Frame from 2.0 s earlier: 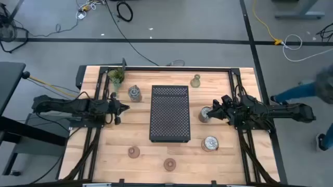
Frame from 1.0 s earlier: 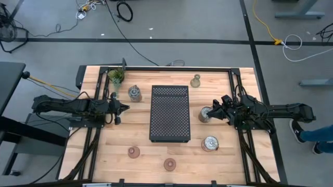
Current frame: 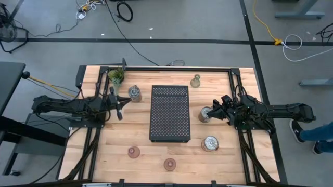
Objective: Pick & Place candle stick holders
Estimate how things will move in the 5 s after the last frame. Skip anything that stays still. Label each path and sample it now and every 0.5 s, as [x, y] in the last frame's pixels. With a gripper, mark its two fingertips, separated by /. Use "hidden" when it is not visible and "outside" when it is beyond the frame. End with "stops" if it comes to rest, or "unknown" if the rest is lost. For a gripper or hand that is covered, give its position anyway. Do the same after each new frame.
robot's left gripper: [132, 99]/[132, 99] [131, 97]/[132, 98] [128, 89]/[128, 89] stops
robot's right gripper: [207, 114]/[207, 114] [206, 111]/[206, 110] [206, 97]/[206, 97] [218, 77]/[218, 76] [216, 78]/[218, 76] [207, 83]/[210, 81] [201, 86]/[206, 82] [197, 82]/[202, 78] [196, 84]/[201, 79] [195, 80]/[201, 76] [192, 79]/[198, 75]

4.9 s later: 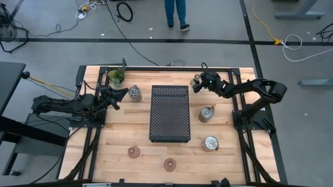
green glass candle holder: [196, 82] [196, 82] [196, 82] [196, 81] [197, 79] [196, 81] [193, 84] [185, 88] [178, 90] [174, 87] [172, 86]
robot's right gripper: [194, 80]/[199, 76] [189, 79]/[195, 75] [191, 78]/[194, 76] [191, 79]/[194, 76] [194, 74]/[198, 72] [199, 71]/[203, 68] [192, 79]/[195, 75] [182, 85]/[184, 80] [174, 87]/[176, 82] [168, 84]/[170, 80] [169, 80]/[171, 76]

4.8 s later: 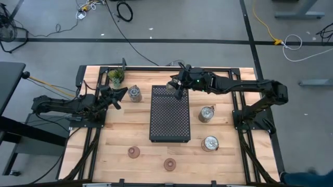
robot's right gripper: [168, 82]/[170, 77] [168, 82]/[170, 77] [166, 86]/[169, 81] [165, 87]/[167, 83] [165, 87]/[167, 83] [165, 87]/[167, 83] [164, 88]/[166, 84] [165, 89]/[166, 84] [164, 91]/[168, 83] [164, 92]/[167, 84] [165, 90]/[169, 82]

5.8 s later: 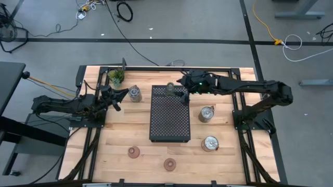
robot's right gripper: [174, 92]/[177, 82] [190, 118]/[192, 109] [194, 140]/[198, 132] [206, 163]/[209, 151] [187, 169]/[190, 159] [181, 167]/[183, 156] [177, 165]/[180, 156] [174, 166]/[178, 157] [172, 169]/[174, 159] [165, 171]/[167, 161] [161, 167]/[164, 157]

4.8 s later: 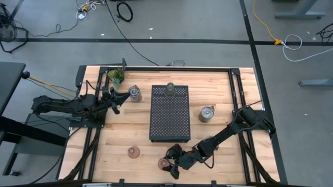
pink glass candle holder: [164, 164] [163, 165] [162, 166] [167, 155] [173, 141] [178, 127] [181, 110] [184, 96] [186, 92] stops
robot's right gripper: [162, 168]/[164, 158] [161, 164]/[162, 159] [161, 163]/[162, 159] [160, 161]/[161, 157] [170, 147]/[171, 143] [176, 123]/[177, 119] [180, 105]/[182, 101] [181, 95]/[184, 92] [183, 89]/[186, 86] [184, 86]/[186, 84] [182, 89]/[184, 86]

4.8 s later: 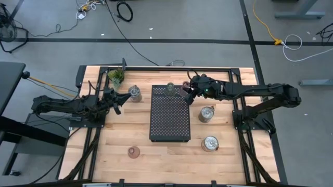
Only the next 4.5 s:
robot's left gripper: [131, 94]/[131, 95] [131, 94]/[131, 95] [131, 94]/[131, 95] [131, 94]/[131, 95] [131, 95]/[131, 95] [131, 95]/[131, 95] [131, 95]/[131, 95] [131, 95]/[131, 95] [131, 95]/[131, 95] [131, 119]/[131, 119]
robot's right gripper: [183, 88]/[185, 85] [182, 89]/[184, 86] [182, 89]/[184, 86] [180, 89]/[182, 86] [179, 89]/[181, 87] [179, 90]/[183, 85] [178, 91]/[183, 86] [180, 90]/[184, 84] [186, 92]/[191, 87] [195, 103]/[199, 98]

